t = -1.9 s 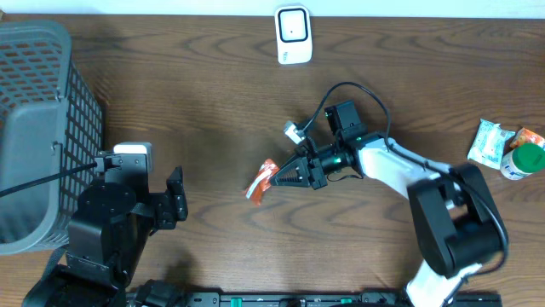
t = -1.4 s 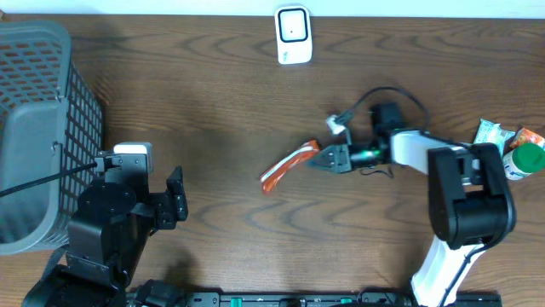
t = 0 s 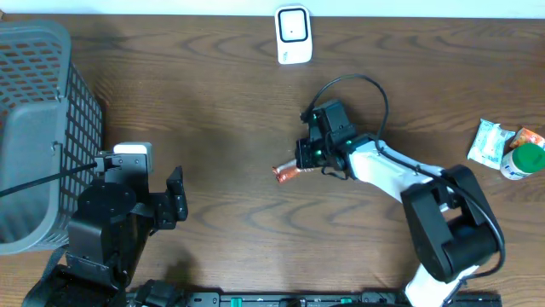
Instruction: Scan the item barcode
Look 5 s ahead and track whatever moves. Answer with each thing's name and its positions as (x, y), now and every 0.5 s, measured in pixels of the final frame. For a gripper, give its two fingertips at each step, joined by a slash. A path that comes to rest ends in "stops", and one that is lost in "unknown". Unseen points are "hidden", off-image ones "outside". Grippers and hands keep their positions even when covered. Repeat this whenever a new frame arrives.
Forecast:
red candy bar: (298, 167) (320, 201) (318, 203) (315, 205) (315, 207) (320, 203) (322, 197) (322, 195) (321, 199) (320, 200) (319, 204)
robot's right gripper: (296, 153)/(296, 153) (291, 171)/(291, 171) (309, 163)/(309, 163) (301, 191)/(301, 191) (296, 204)/(296, 204) (309, 200)/(309, 200) (324, 195)/(359, 184) (326, 197)/(353, 185) (332, 211)/(351, 207) (332, 208)/(345, 204) (328, 211)/(341, 207)

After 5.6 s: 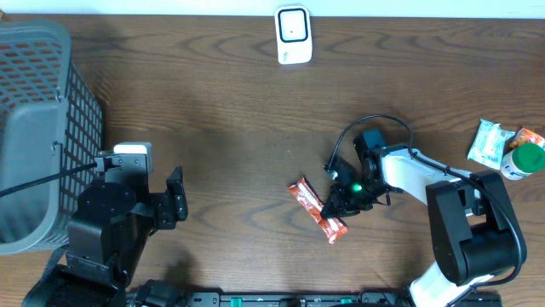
red candy bar: (318, 210) (318, 198) (306, 180) (309, 142) (323, 38) (311, 38) (299, 45) (307, 48) (307, 24) (307, 17) (313, 30)
robot's right gripper: (324, 216)/(324, 216) (317, 194)/(317, 194) (316, 196)/(316, 196) (322, 158)/(322, 158) (320, 49)/(320, 49) (313, 32)/(313, 32) (303, 60)/(303, 60) (313, 47)/(313, 47) (313, 25)/(313, 25) (314, 6)/(314, 6) (329, 22)/(329, 22)

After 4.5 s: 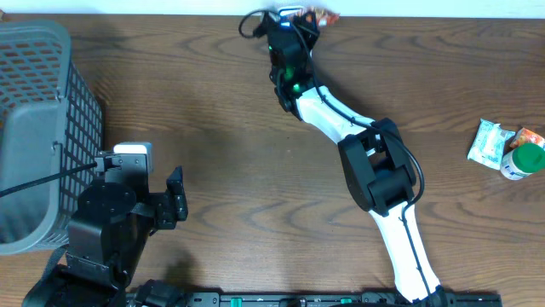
red candy bar: (307, 16) (312, 29) (321, 42) (377, 53) hidden (456, 148) stops
robot's right gripper: (313, 11)/(313, 11) (330, 17)/(330, 17) (322, 49)/(322, 49) (362, 42)/(362, 42) (481, 124)/(481, 124) (458, 110)/(504, 119) (527, 195)/outside outside (490, 223)/outside (440, 161)/(479, 175) (430, 167)/(467, 184)

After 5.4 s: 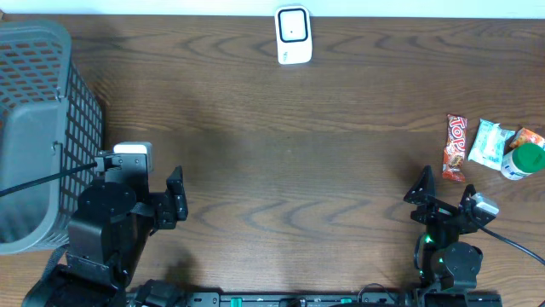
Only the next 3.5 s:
robot's left gripper: (132, 167)/(180, 169) (135, 160)/(183, 162) (143, 153)/(184, 153) (143, 167)/(182, 165) (145, 177)/(182, 173) stops

